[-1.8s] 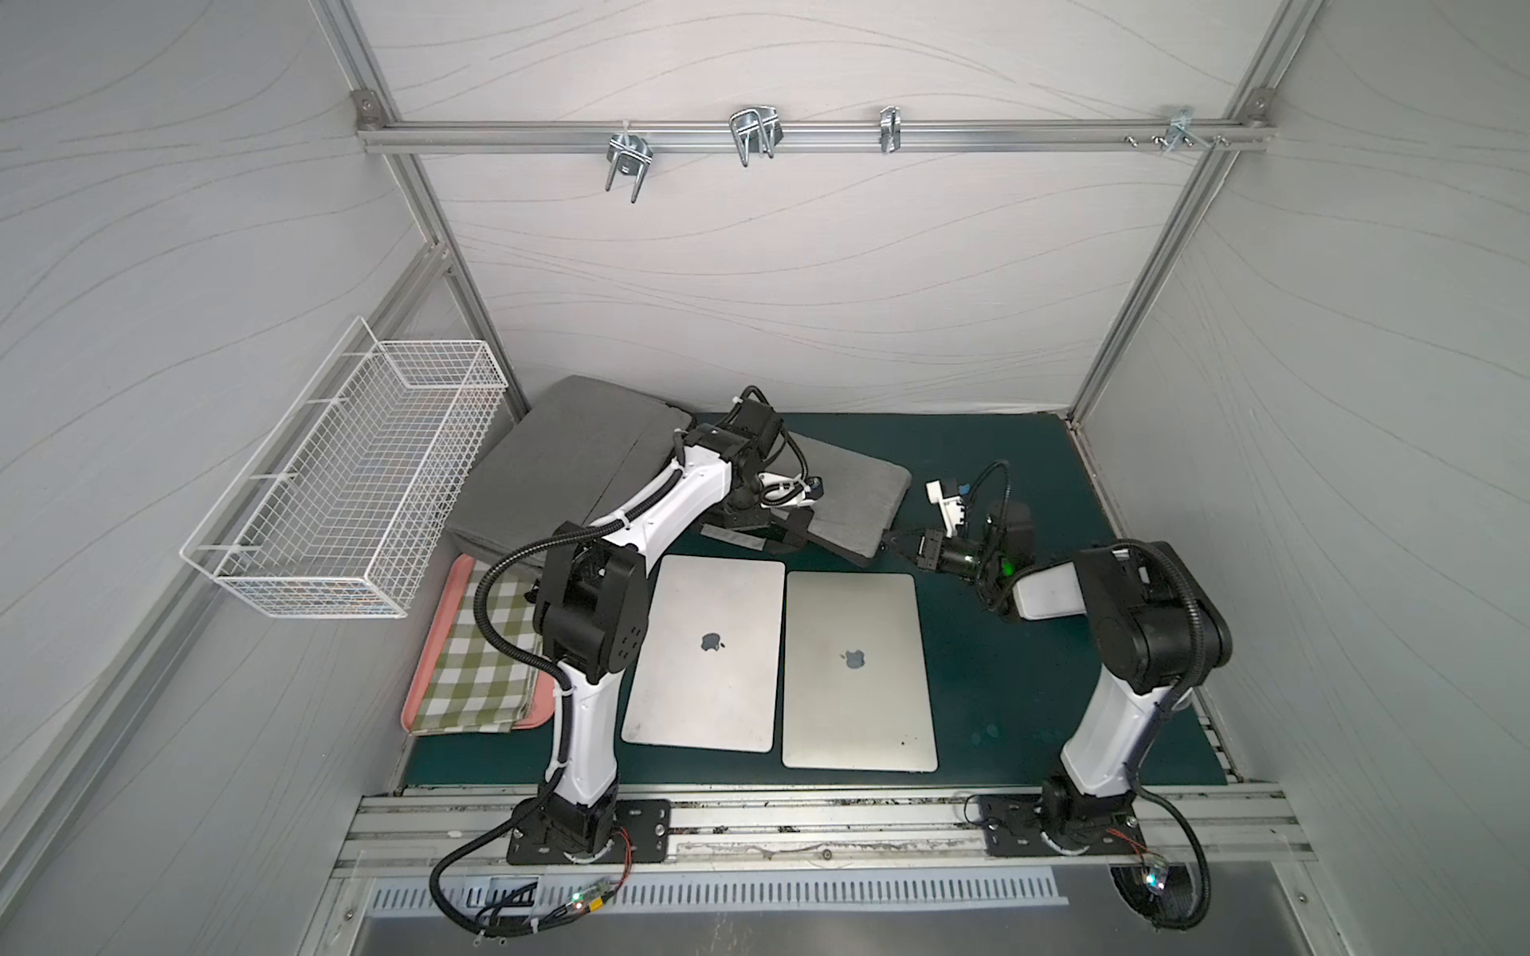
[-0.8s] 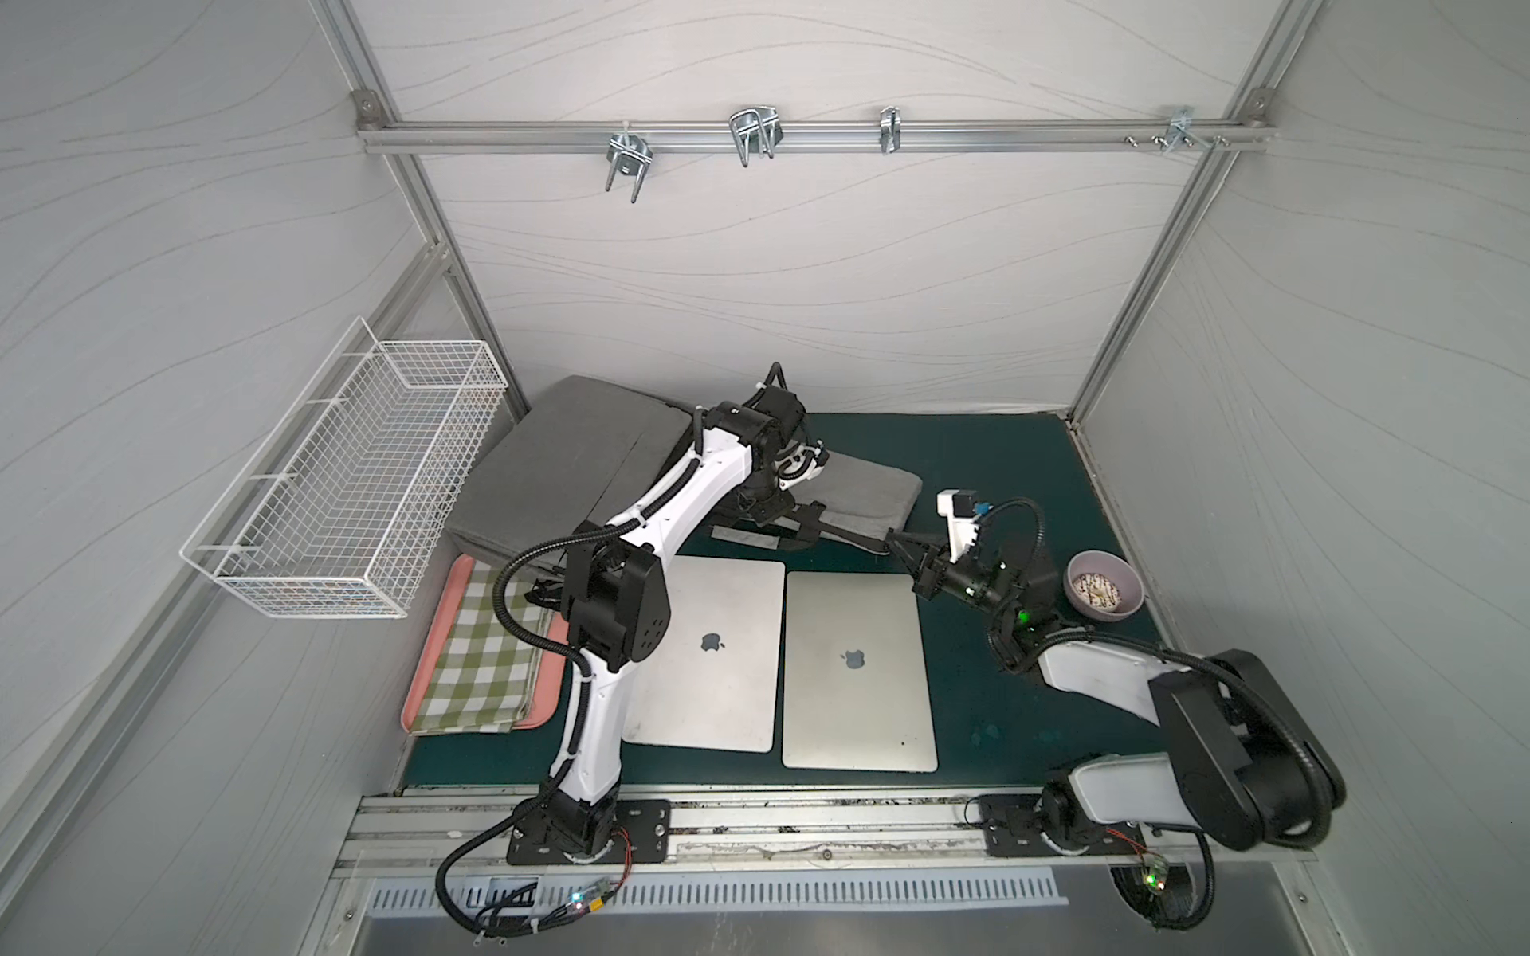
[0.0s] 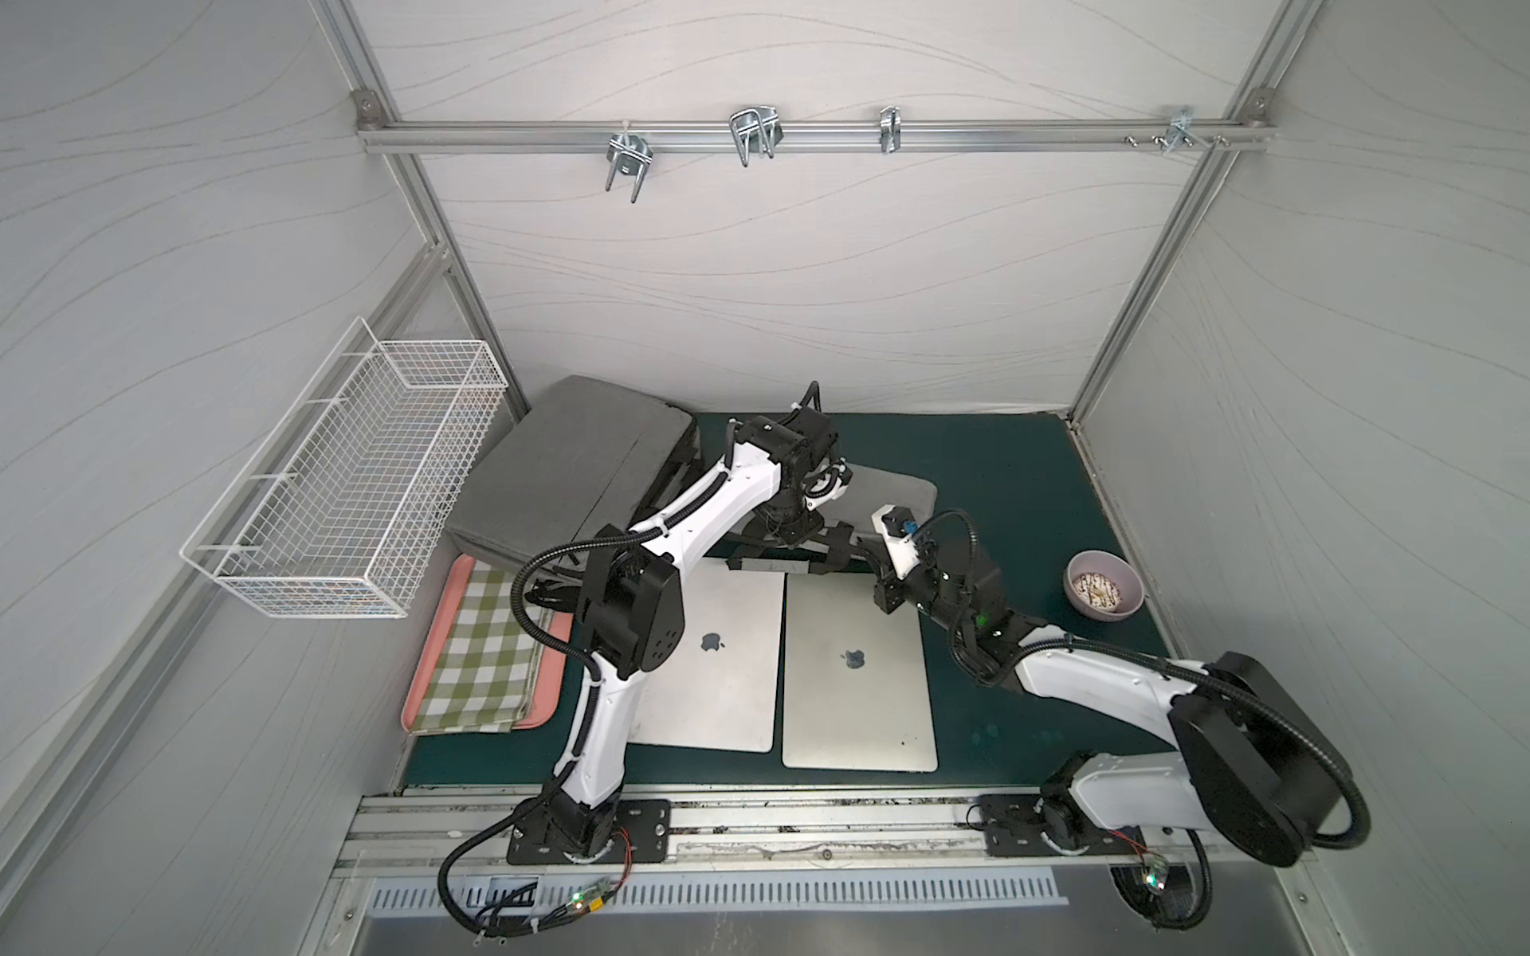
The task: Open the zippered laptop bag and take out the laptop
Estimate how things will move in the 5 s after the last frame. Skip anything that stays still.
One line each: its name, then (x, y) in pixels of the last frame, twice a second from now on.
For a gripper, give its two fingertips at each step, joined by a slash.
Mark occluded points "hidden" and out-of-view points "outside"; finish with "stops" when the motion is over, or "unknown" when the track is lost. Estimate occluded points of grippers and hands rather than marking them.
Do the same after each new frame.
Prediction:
robot's left gripper: (795, 538)/(796, 538) (806, 544)/(806, 545) (806, 546)/(806, 547) (807, 550)/(808, 550) (802, 547)/(810, 559) (817, 559)/(838, 580) (841, 575)/(863, 575) (849, 564)/(874, 560) (861, 578)/(874, 576) (867, 599)/(876, 599) (858, 582)/(881, 578)
robot's right gripper: (861, 542)/(861, 542) (876, 552)/(900, 536) (939, 547)/(967, 570) (915, 555)/(930, 586) (910, 557)/(912, 562) (908, 553)/(909, 558) (906, 554)/(907, 558) (907, 558)/(908, 562) (910, 561)/(912, 566) stops

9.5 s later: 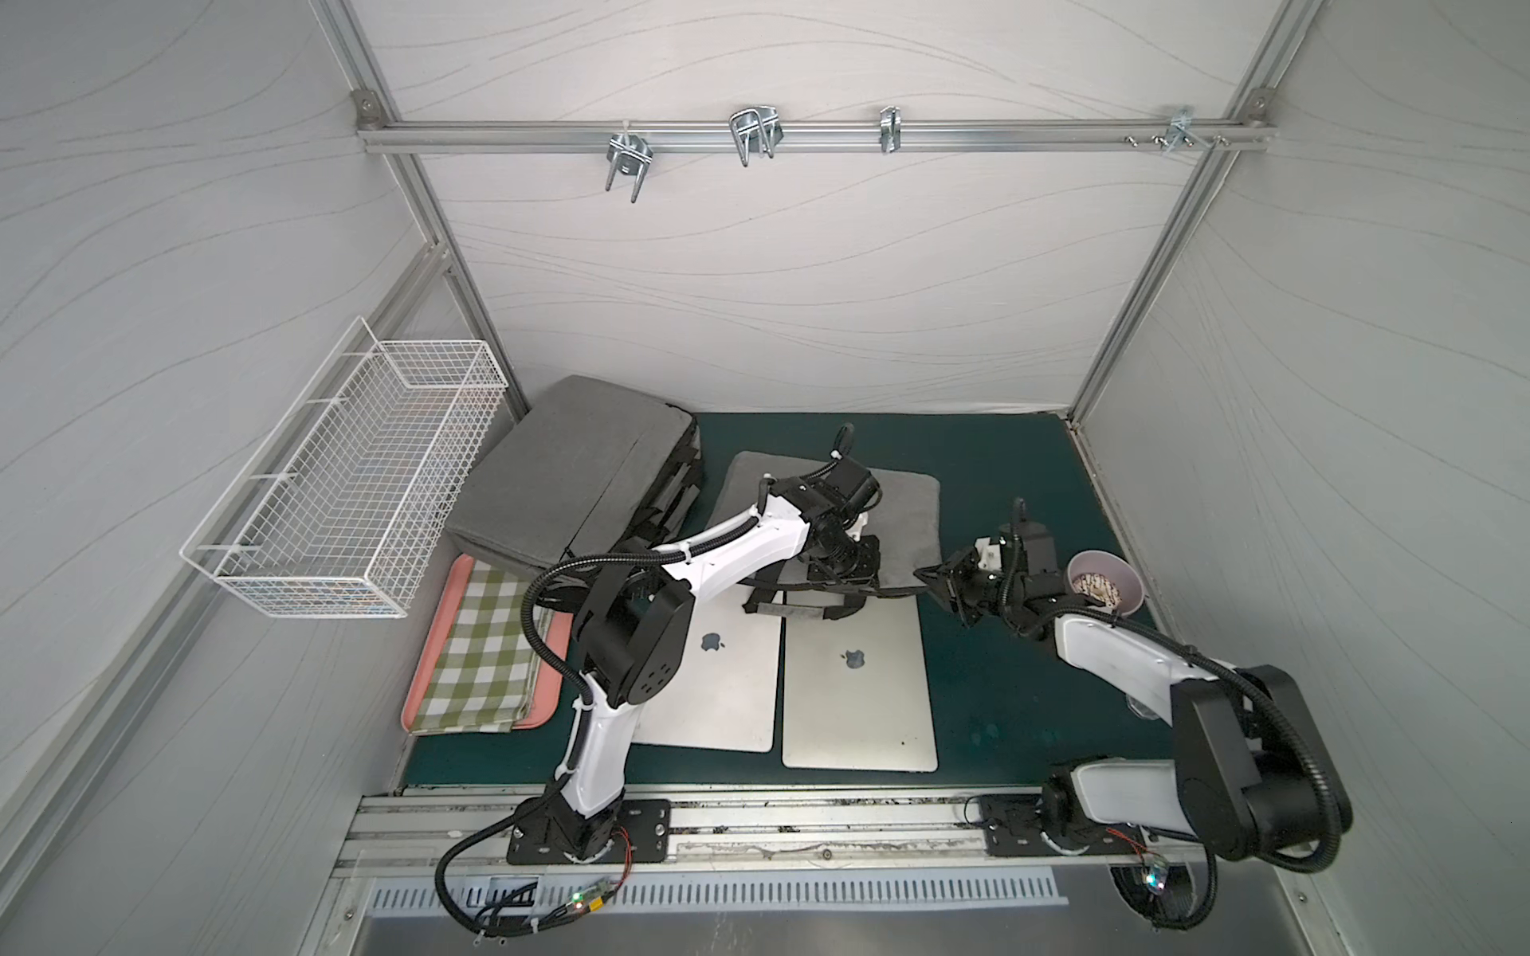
robot's left gripper: (860, 586)/(878, 586) (874, 588)/(891, 586) (882, 591)/(888, 590) (883, 592)/(885, 592) (878, 596)/(878, 596) (878, 595)/(879, 596) (893, 590)/(895, 592) (913, 610)/(919, 616) (860, 622)/(876, 630) (869, 599)/(887, 607) (869, 594)/(886, 602)

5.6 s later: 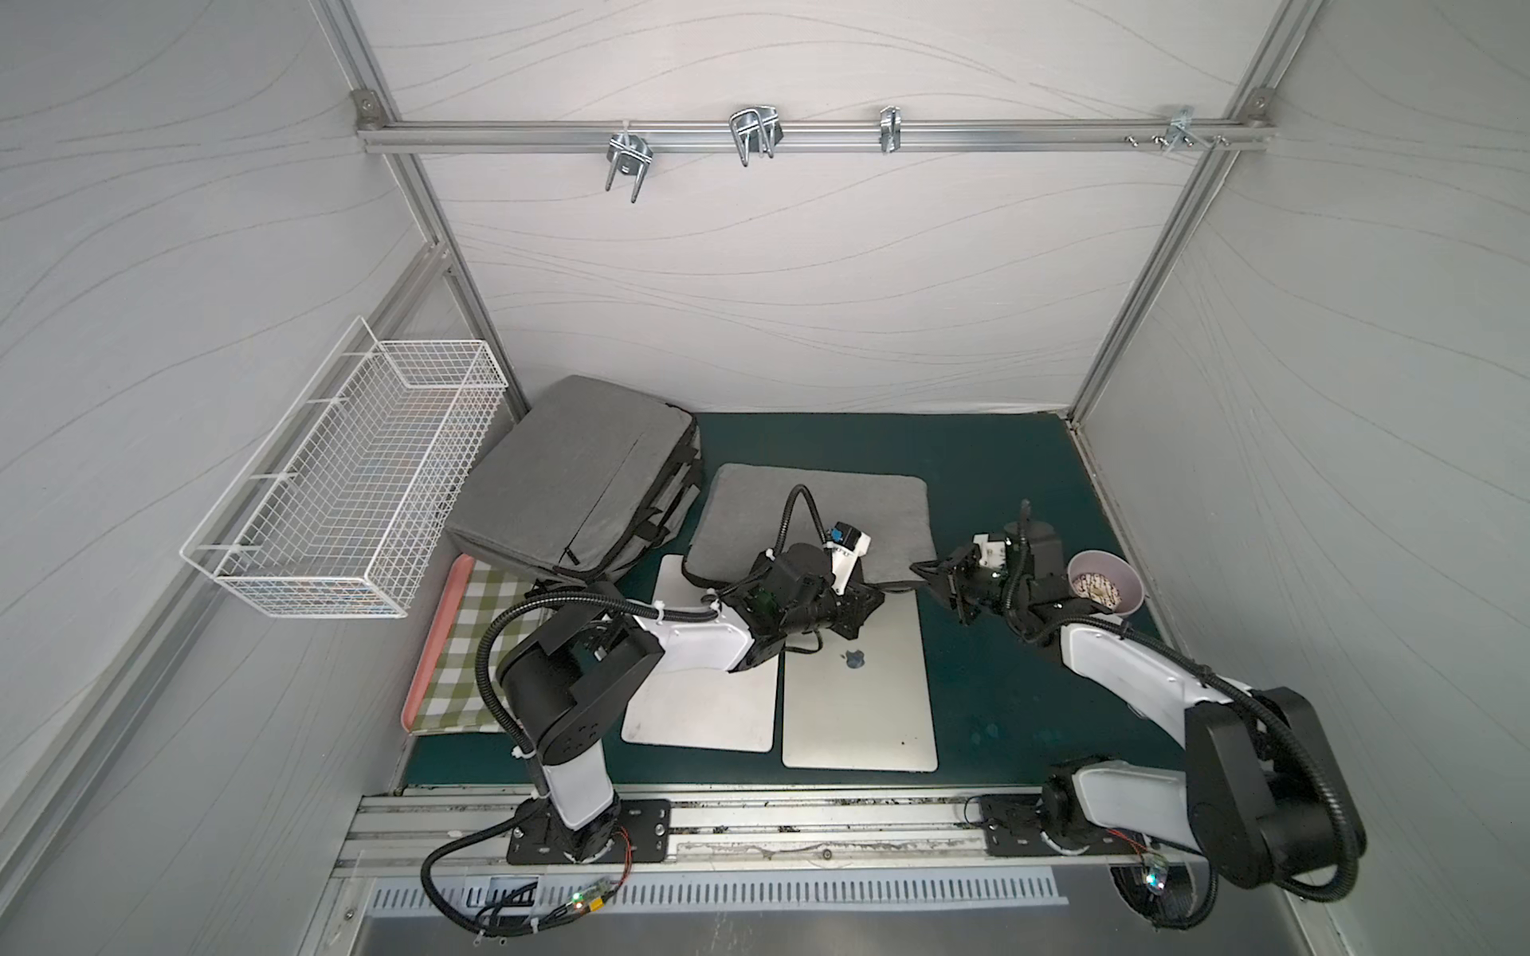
grey zippered laptop bag: (808, 531) (808, 531) (815, 535) (837, 528) (837, 516) (834, 502) stops
robot's left gripper: (878, 592)/(882, 594) (874, 597)/(875, 597) (832, 605)/(832, 605) (750, 596)/(750, 596) (703, 566)/(704, 566) (702, 539)/(722, 547) (760, 514)/(778, 534) (796, 526)/(805, 553) (801, 531)/(804, 543) (803, 530)/(803, 531) (810, 501)/(810, 502)
robot's right gripper: (915, 565)/(916, 569) (915, 566)/(916, 570) (922, 574)/(923, 578) (934, 565)/(936, 569) (936, 557)/(938, 560) (931, 527)/(933, 531) (923, 516)/(925, 519) (922, 513)/(925, 516) (922, 513)/(924, 516) (921, 518)/(926, 524) (940, 511)/(957, 534)

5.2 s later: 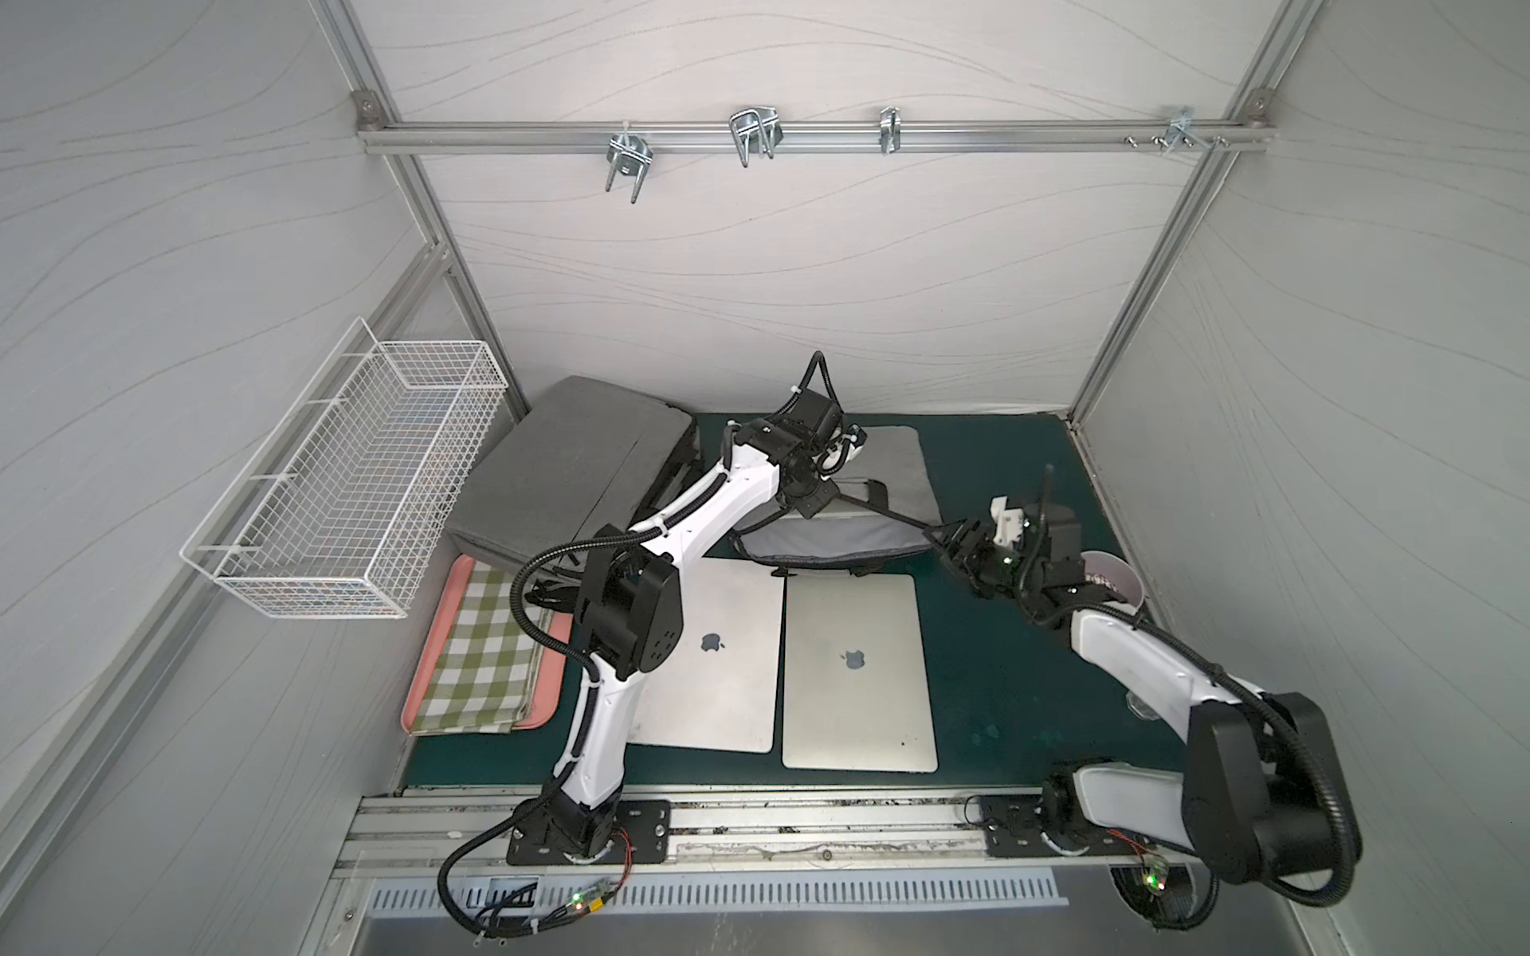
silver laptop: hidden hidden hidden hidden hidden (825, 492) (831, 500) (847, 510) (927, 531) (933, 524) (917, 490)
robot's left gripper: (814, 490)/(814, 490) (823, 489)/(824, 490) (827, 487)/(828, 488) (830, 487)/(830, 488) (833, 490)/(833, 491) (831, 488)/(832, 489) (828, 489)/(828, 490) (829, 500)/(830, 500) (825, 490)/(835, 498) (807, 478)/(830, 490) (802, 461)/(838, 459)
robot's right gripper: (928, 530)/(943, 554) (864, 541)/(876, 565) (837, 519)/(844, 538) (827, 512)/(834, 533) (816, 500)/(819, 514) (817, 491)/(817, 496) (836, 500)/(836, 504) (856, 539)/(857, 544) (948, 553)/(949, 557) (958, 545)/(960, 548) (946, 498)/(947, 500)

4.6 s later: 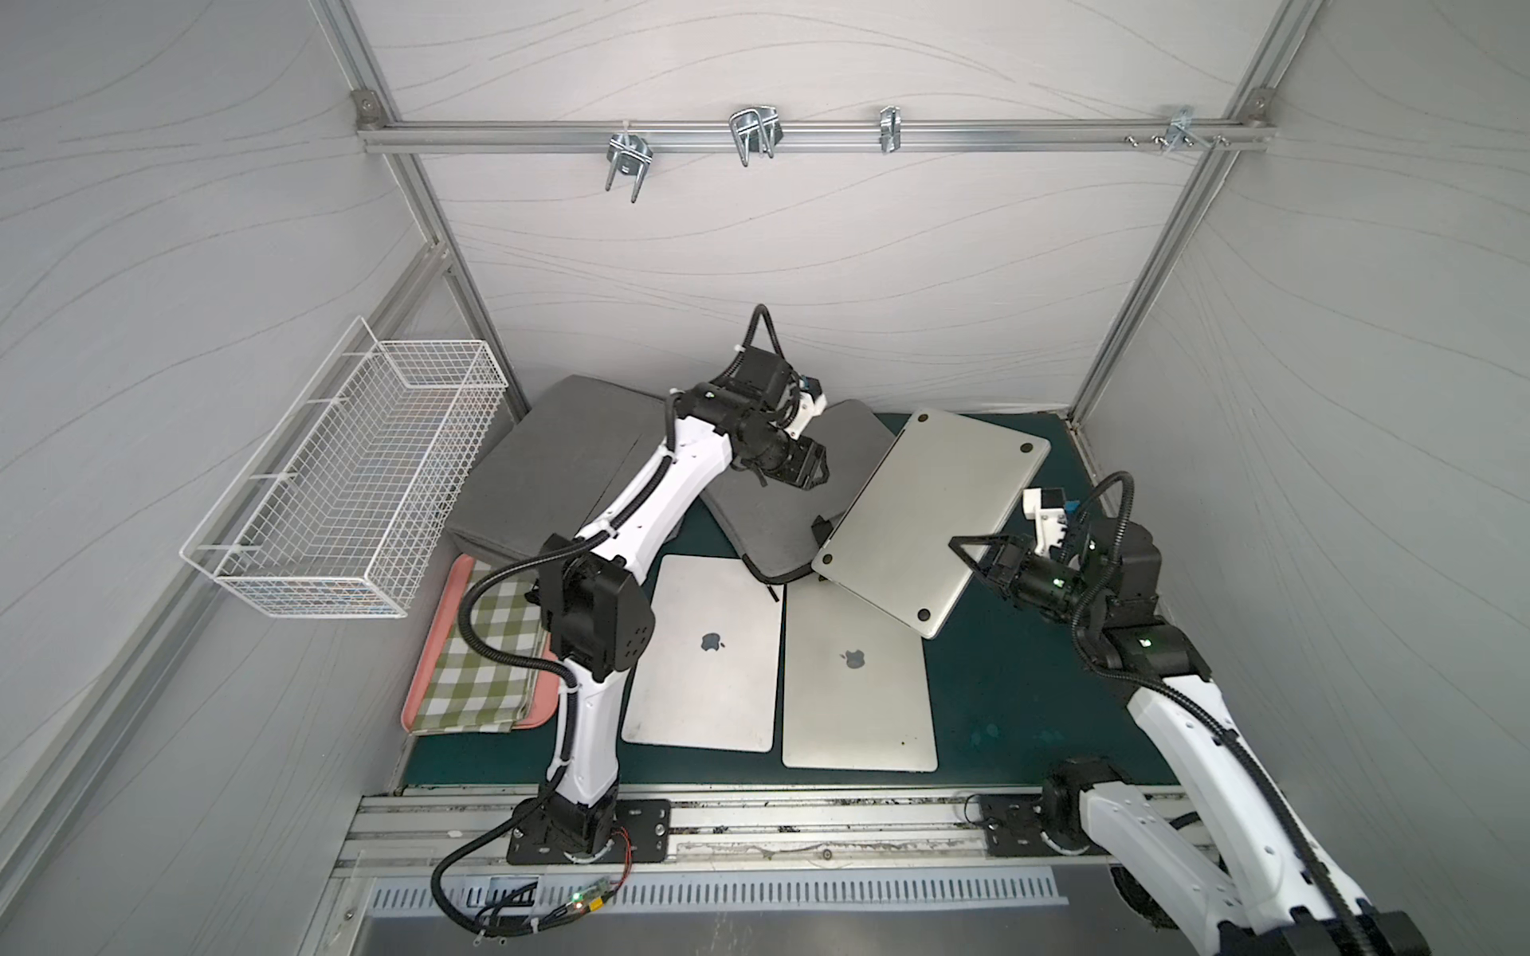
silver laptop: (930, 521) (914, 482) (897, 443) (888, 446) (880, 460) (868, 475) (841, 493) (819, 496) (811, 488) (830, 492) (854, 503)
robot's left gripper: (796, 465)/(825, 476) (811, 463)/(842, 458) (839, 451)/(851, 443) (840, 451)/(845, 446) (842, 467)/(845, 462) (835, 480)/(838, 476) (814, 503)/(819, 499) (795, 502)/(802, 503) (792, 499)/(798, 504) (805, 494)/(810, 501) (813, 500)/(817, 507)
robot's right gripper: (956, 538)/(957, 541) (945, 490)/(946, 492) (938, 460)/(937, 462) (934, 462)/(934, 464) (931, 471)/(933, 477) (927, 481)/(936, 488) (934, 480)/(953, 481) (918, 447)/(937, 466) (880, 409)/(896, 446) (868, 417)/(883, 449) (877, 453)/(882, 465)

